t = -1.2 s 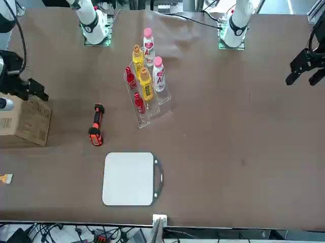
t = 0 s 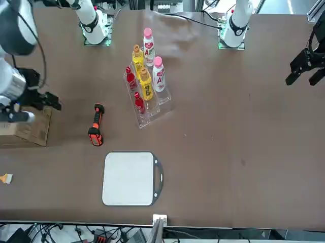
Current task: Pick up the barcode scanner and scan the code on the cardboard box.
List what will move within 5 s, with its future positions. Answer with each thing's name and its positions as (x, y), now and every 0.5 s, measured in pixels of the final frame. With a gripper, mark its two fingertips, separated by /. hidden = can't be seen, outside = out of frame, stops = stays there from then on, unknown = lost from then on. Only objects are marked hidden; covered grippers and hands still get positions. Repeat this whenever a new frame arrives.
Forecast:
orange and black barcode scanner: (96, 126) (96, 126) (96, 126) (96, 126) (96, 126) (97, 126) (82, 122) (62, 117) (42, 111) (27, 108) (12, 104)
left gripper: (60, 109)/(40, 109) (77, 114)/(60, 114) (95, 118)/(80, 118) (102, 121)/(90, 121) (105, 121)/(92, 121) (102, 121)/(95, 121) (87, 116)/(80, 116) (67, 110)/(60, 110) (48, 104)/(40, 104) (32, 101)/(25, 101) (16, 98)/(11, 98)

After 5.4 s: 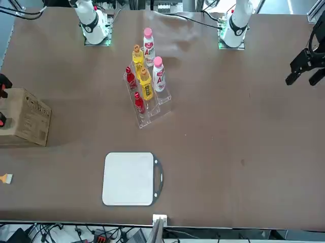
orange and black barcode scanner: (1, 101) (2, 100) (9, 99) (38, 106) (75, 120) (83, 121) (86, 121) stops
left gripper: (4, 96)/(0, 96) (6, 94)/(0, 94) (15, 92)/(6, 92) (45, 99)/(36, 99) (80, 114)/(73, 114) (87, 116)/(81, 116) (91, 117)/(83, 117) (91, 118)/(77, 118) (79, 117)/(63, 116) (66, 109)/(47, 108) (53, 102)/(32, 101)

